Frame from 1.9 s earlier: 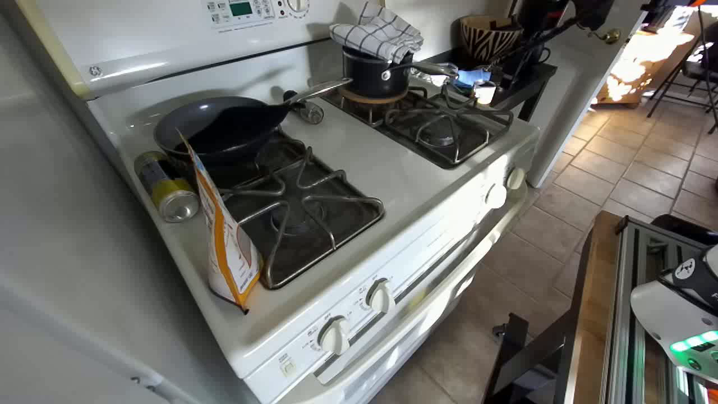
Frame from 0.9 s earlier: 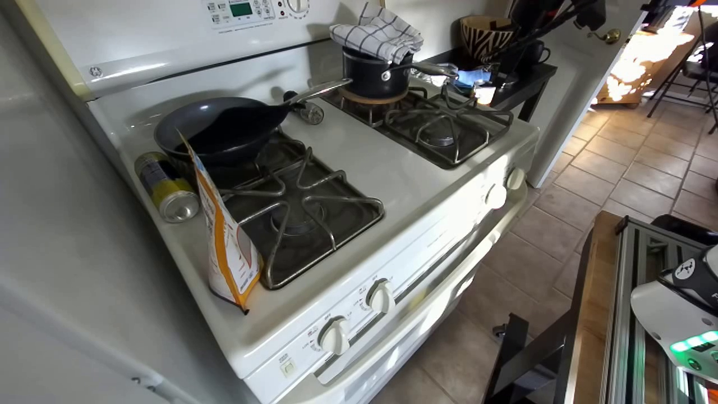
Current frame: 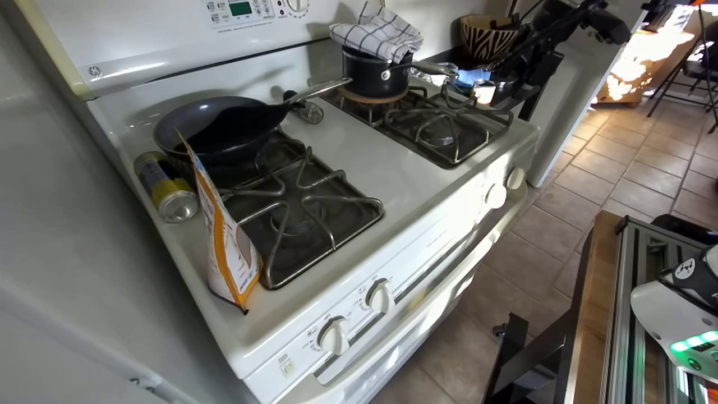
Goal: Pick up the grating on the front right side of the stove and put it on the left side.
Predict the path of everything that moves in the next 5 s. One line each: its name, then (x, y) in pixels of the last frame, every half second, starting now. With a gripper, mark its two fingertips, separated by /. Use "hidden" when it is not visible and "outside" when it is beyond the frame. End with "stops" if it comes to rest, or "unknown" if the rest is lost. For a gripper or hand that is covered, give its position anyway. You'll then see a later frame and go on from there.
metal burner grate: (448, 122) (448, 122) (448, 122) (448, 122) (448, 122) (448, 122) (448, 122) (452, 117) (466, 102) (477, 95) (489, 95)
gripper: (501, 78)/(514, 99) (496, 79)/(521, 98) (493, 81)/(522, 99) (486, 88)/(515, 107) (475, 91)/(500, 110) (459, 103)/(482, 122) (458, 115)/(471, 126) (459, 124)/(466, 129) (473, 118)/(473, 118) (483, 111)/(483, 111) (496, 98)/(496, 98)

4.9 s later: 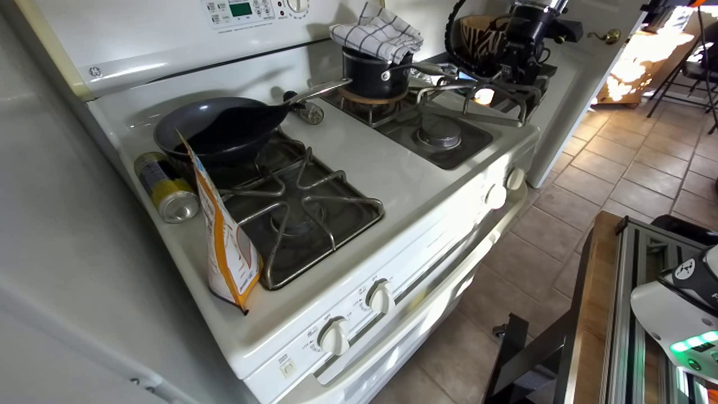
metal burner grate: (484, 93) (505, 101) (527, 109) (583, 102) (527, 93) (486, 112) (445, 130) (405, 148) (374, 163) (344, 177) (321, 190)
gripper: (491, 103)/(491, 103) (509, 97)/(509, 97) (535, 113)/(535, 113) (599, 99)/(599, 99) (537, 94)/(537, 94) (457, 99)/(457, 99) (442, 106)/(442, 106) (418, 140)/(418, 140) (370, 141)/(370, 141) (342, 164)/(342, 164) (345, 180)/(345, 180)

